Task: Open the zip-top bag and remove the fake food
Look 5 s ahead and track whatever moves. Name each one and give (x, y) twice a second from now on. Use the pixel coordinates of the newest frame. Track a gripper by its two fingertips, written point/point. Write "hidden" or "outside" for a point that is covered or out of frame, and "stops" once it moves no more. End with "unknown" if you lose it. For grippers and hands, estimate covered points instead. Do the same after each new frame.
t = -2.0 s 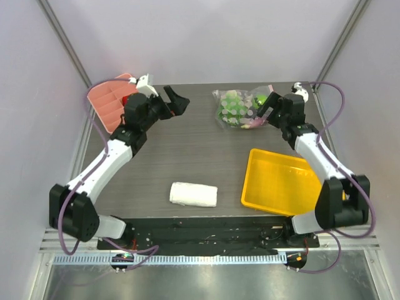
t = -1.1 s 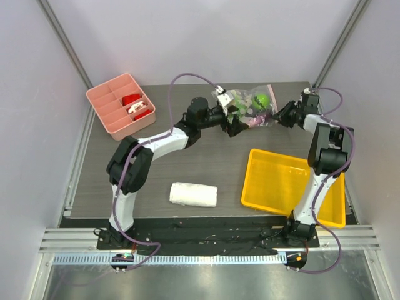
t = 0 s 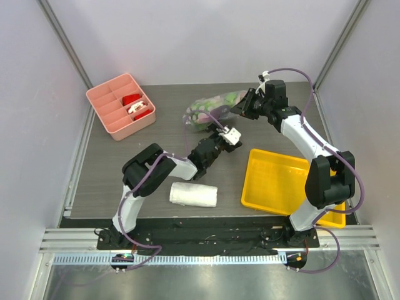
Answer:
clear dotted zip-top bag: (212, 110) (212, 108) (217, 105) (217, 111) (202, 133) (197, 134) (197, 134) (198, 134) (198, 136) (198, 141) (199, 143)
green toy watermelon: (232, 99) (236, 99) (231, 92) (211, 89) (186, 125) (185, 127) (185, 127) (186, 127) (186, 130) (185, 136) (185, 140)
purple toy eggplant: (216, 113) (212, 106) (216, 110) (221, 117) (219, 136) (216, 140) (217, 139) stops
green and white toy lettuce: (201, 112) (198, 112) hidden (216, 129) (201, 152) (199, 153) (200, 153) stops
dark round toy fruit: hidden hidden hidden (218, 107) (206, 128) (204, 131) (204, 130) (204, 130) (203, 130) stops
robot's left gripper: (220, 119)/(235, 133) (221, 106)/(233, 116) (213, 93)/(224, 107) (199, 86)/(212, 98) (200, 96)/(209, 114) (209, 84)/(205, 94) (210, 111)/(206, 115) (203, 86)/(206, 97) (206, 107)/(208, 120) (203, 120)/(203, 120) (207, 121)/(207, 121)
robot's right gripper: (231, 111)/(234, 112) (232, 111)/(235, 112) (235, 108)/(237, 107) (218, 83)/(220, 81) (213, 109)/(214, 106) (211, 118)/(212, 116) (211, 118)/(211, 115) (211, 115)/(211, 113) (211, 115)/(211, 112) (212, 127)/(225, 120) (207, 115)/(216, 106)

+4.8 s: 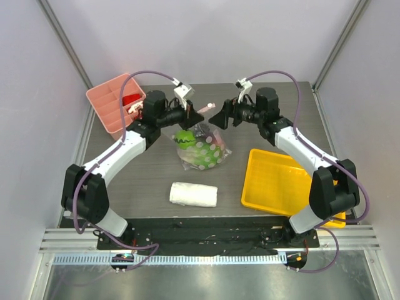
clear dotted zip-top bag: (199, 142) (199, 144) (196, 145) (194, 145) (193, 144) (193, 143) (193, 143) (193, 143) (193, 143) (195, 141) (203, 135)
green toy watermelon: (185, 139) (184, 142) (184, 145) (183, 146) (183, 146) (183, 146) (181, 145) (181, 145) (181, 145) (185, 144) (199, 141)
purple toy eggplant: (215, 137) (215, 137) (214, 140) (212, 138) (212, 138) (211, 139) (211, 139) (211, 139) (211, 138) (213, 136) (221, 130)
green and white toy lettuce: (201, 155) (201, 156) (201, 158) (200, 157) (199, 157) (200, 158) (200, 158) (200, 157) (200, 157) (202, 156) (211, 152)
robot's left gripper: (204, 118)/(204, 118) (203, 118)/(210, 125) (208, 122)/(210, 124) (201, 118)/(201, 118) (202, 119)/(203, 119) (200, 104)/(206, 108) (204, 106)/(208, 109) (200, 106)/(205, 109) (202, 110)/(205, 112) (200, 111)/(200, 111) (174, 132)/(174, 132)
robot's right gripper: (210, 120)/(221, 113) (206, 121)/(211, 112) (206, 119)/(206, 117) (206, 125)/(208, 119) (203, 119)/(203, 119) (202, 119)/(202, 119) (201, 121)/(201, 121) (201, 121)/(201, 121) (201, 122)/(201, 121) (201, 118)/(201, 118) (213, 103)/(213, 103)

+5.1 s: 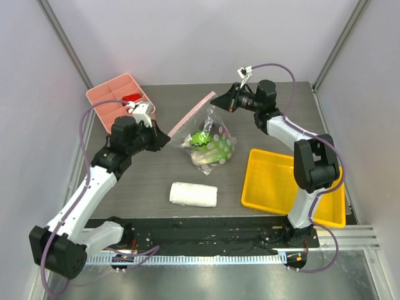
purple toy eggplant: (222, 129) (221, 129) (224, 128) (220, 124) (213, 127) (217, 126) stops
robot's left gripper: (169, 137)/(169, 137) (162, 141)/(173, 142) (178, 96)/(187, 100) (194, 120)/(196, 121) (198, 115)/(198, 115) (188, 109)/(195, 111) (181, 110)/(186, 113) (181, 117)/(187, 120) (173, 111)/(179, 113) (178, 113)/(182, 115) (182, 117)/(187, 119)
robot's right gripper: (212, 102)/(212, 101) (209, 102)/(209, 102) (208, 103)/(208, 103) (203, 102)/(203, 102) (197, 103)/(197, 103) (200, 104)/(200, 104) stops

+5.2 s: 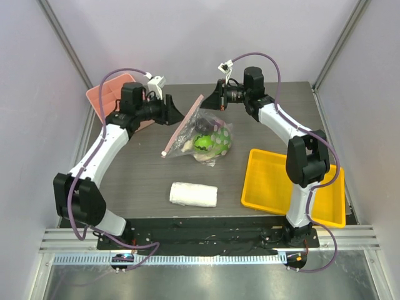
clear dotted zip-top bag: (201, 133) (201, 133) (201, 133) (201, 133) (196, 131) (189, 127) (198, 130) (205, 136) (202, 138) (199, 138) (198, 139)
green toy watermelon: (203, 144) (203, 144) (203, 144) (204, 143) (199, 141) (189, 138) (201, 139) (206, 148) (204, 147) (200, 148) (200, 149)
purple toy eggplant: (216, 126) (216, 126) (216, 126) (216, 126) (210, 127) (199, 129) (211, 131) hidden hidden hidden hidden
green and white toy lettuce: (212, 148) (212, 148) (212, 148) (212, 148) (200, 146) (180, 145) (192, 146) (196, 151) (194, 150) (189, 148) (188, 148)
dark round toy fruit: (203, 126) (203, 126) (203, 126) (203, 126) (199, 124) (191, 121) (204, 122) (211, 127) hidden hidden hidden
robot's left gripper: (178, 115)/(185, 117) (175, 114)/(181, 116) (177, 118)/(182, 119) (182, 122)/(187, 123) (190, 118)/(190, 118) (192, 108)/(192, 108) (205, 109)/(205, 109) (213, 114)/(213, 114) (214, 119)/(214, 119) (216, 126)/(216, 126) (219, 125)/(219, 125)
robot's right gripper: (199, 106)/(199, 106) (199, 107)/(199, 106) (198, 107)/(198, 107) (198, 107)/(198, 107) (201, 99)/(213, 100) (208, 93)/(224, 95) (205, 124)/(208, 124) (213, 137)/(223, 137) (211, 142)/(227, 141) (209, 148)/(226, 146) (200, 151)/(214, 147)

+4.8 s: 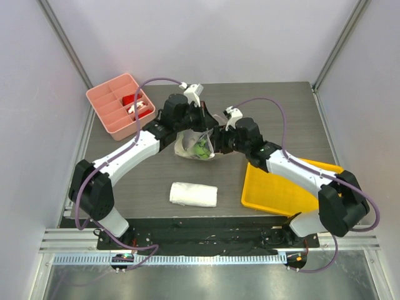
clear dotted zip-top bag: (200, 138) (196, 139) (197, 138) (201, 139) (202, 138) (203, 138) (206, 139) (209, 139) (209, 141) (206, 137) (205, 133)
green toy watermelon: (202, 149) (198, 149) (196, 145) (203, 142) (216, 145) (249, 168) (265, 182) (259, 184) stops
robot's left gripper: (218, 122)/(218, 122) (219, 127)/(219, 127) (218, 127)/(218, 127) (223, 127)/(223, 127) (211, 126)/(211, 126) (211, 126)/(211, 126) (220, 126)/(220, 126) (223, 128)/(223, 128) (225, 130)/(225, 130) (222, 125)/(222, 125) (219, 121)/(219, 121)
robot's right gripper: (205, 145)/(216, 143) (196, 150)/(210, 147) (191, 145)/(206, 144) (203, 145)/(213, 144) (214, 144)/(225, 143) (253, 158)/(265, 162) (260, 178)/(280, 189) (241, 150)/(257, 154) (214, 143)/(223, 144) (211, 137)/(226, 138) (211, 130)/(227, 132)

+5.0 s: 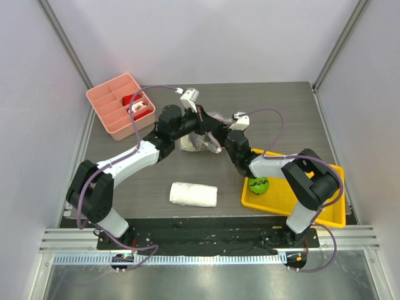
clear dotted zip-top bag: (205, 133) (202, 132) (201, 134) (199, 136) (200, 139) (201, 140) (201, 139) (200, 134) (199, 133) (199, 135) (198, 138)
purple toy eggplant: hidden hidden hidden hidden hidden hidden (225, 141) (275, 158) (281, 192) (277, 191) (277, 191)
green and white toy lettuce: (192, 142) (189, 146) (186, 146) (185, 146) (185, 148) (184, 148) (182, 147) (180, 145) stops
robot's left gripper: (221, 122)/(221, 122) (226, 131)/(226, 131) (216, 126)/(216, 126) (219, 129)/(219, 129) (216, 137)/(216, 137) (209, 134)/(209, 134) (206, 134)/(206, 134) (202, 127)/(202, 127) (206, 127)/(206, 127) (209, 128)/(209, 128) (213, 130)/(213, 130)
robot's right gripper: (211, 130)/(226, 131) (207, 124)/(216, 124) (215, 129)/(215, 129) (205, 136)/(214, 135) (205, 141)/(213, 140) (212, 141)/(221, 141) (219, 149)/(228, 149) (269, 171)/(278, 177) (276, 177)/(295, 192) (231, 150)/(242, 152) (204, 138)/(210, 140)

